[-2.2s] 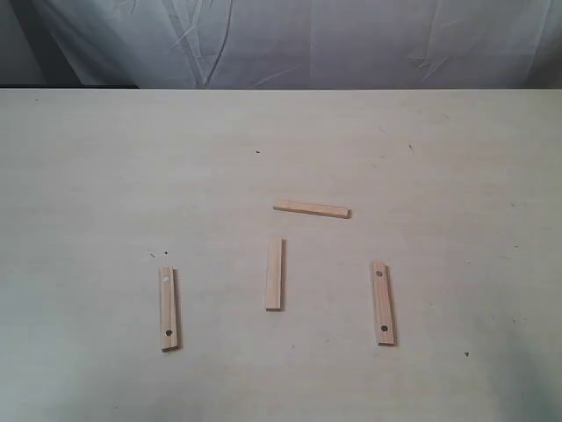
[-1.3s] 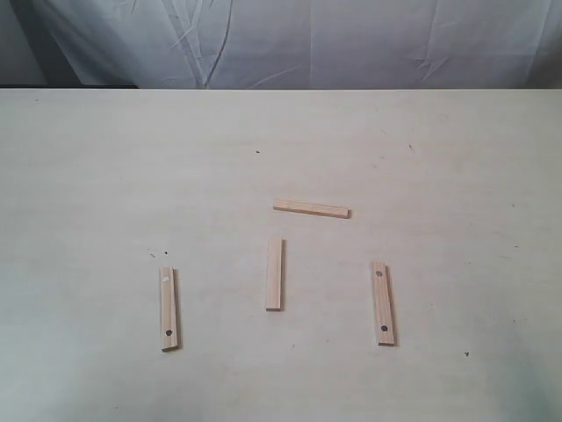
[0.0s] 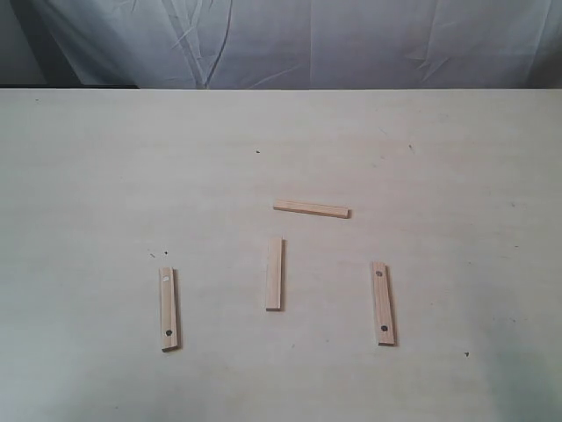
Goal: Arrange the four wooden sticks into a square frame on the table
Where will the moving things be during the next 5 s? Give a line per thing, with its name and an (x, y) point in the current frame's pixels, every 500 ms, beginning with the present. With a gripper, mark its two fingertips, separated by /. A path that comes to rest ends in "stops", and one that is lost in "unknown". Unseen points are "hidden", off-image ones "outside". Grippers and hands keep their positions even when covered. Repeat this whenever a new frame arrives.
wooden stick with two dots: (383, 303) (383, 303) (383, 303) (383, 303) (383, 303) (372, 279) (349, 237) (336, 232) stops
robot's right gripper: outside outside outside (511, 265)/(511, 265) (376, 272)/(389, 274) (374, 300)/(393, 302) (334, 197)/(352, 198) (326, 224)/(342, 226) (328, 229)/(344, 231) (320, 224)/(356, 228) (398, 170)/(403, 171)

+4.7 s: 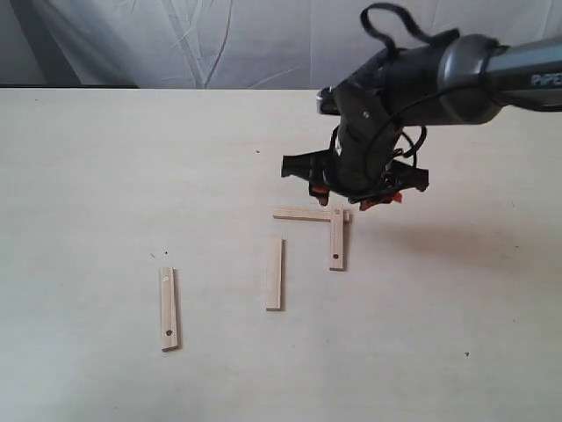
robot's left gripper: outside outside outside outside outside outside outside (73, 179)/(73, 179) (223, 237)/(224, 237) (249, 263)/(284, 275) (258, 272)/(292, 282)
robot's right gripper: (326, 200)/(366, 204) (450, 184)/(451, 184) (506, 209)/(506, 209) (542, 220)/(542, 220) (546, 213)/(546, 213) (546, 209)/(546, 209) (546, 207)/(546, 207) (546, 209)/(546, 209) (546, 211)/(546, 211) (546, 211)/(546, 211) (548, 216)/(548, 216)

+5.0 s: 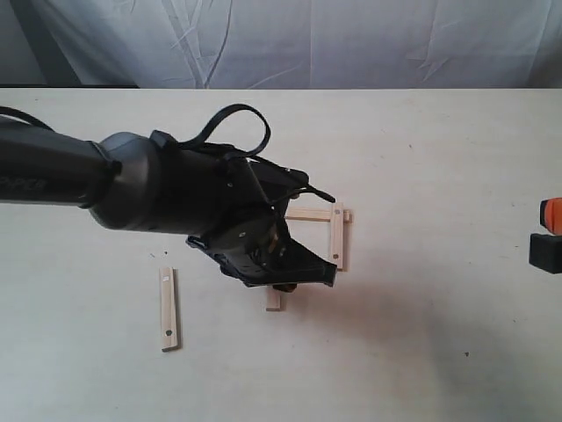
plain wooden stick: (274, 274) (280, 274) (284, 238) (286, 211) (285, 219) (283, 228) stops
robot's left gripper: (258, 272)/(292, 282) (272, 279)/(288, 285) (288, 193)/(304, 198) (281, 225)/(296, 227) (278, 233)/(300, 236) (282, 208)/(289, 209) (204, 133)/(204, 134) (61, 105)/(62, 105) outside stops
robot's right gripper: (548, 216)/(548, 216) (551, 222)/(551, 222) (551, 222)/(551, 222) (552, 216)/(552, 216) (555, 214)/(555, 213) (556, 213)/(556, 213) (556, 218)/(556, 218) (493, 232)/(493, 232) (269, 268)/(269, 268) (161, 284)/(184, 275) (149, 319)/(182, 306)

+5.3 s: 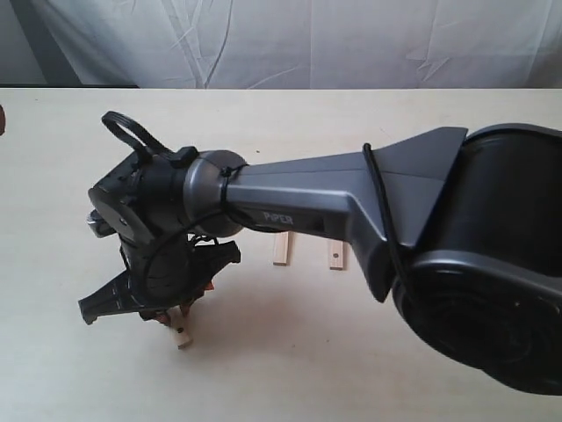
wooden stick with two dots: (172, 309) (256, 189) (295, 229) (303, 243) (301, 248) stops
robot's right gripper: (162, 317)/(181, 309) (251, 199)/(263, 186) (296, 240)/(301, 226) (306, 253)/(309, 238) (327, 219)/(329, 217) (466, 183)/(466, 183) outside outside outside outside outside

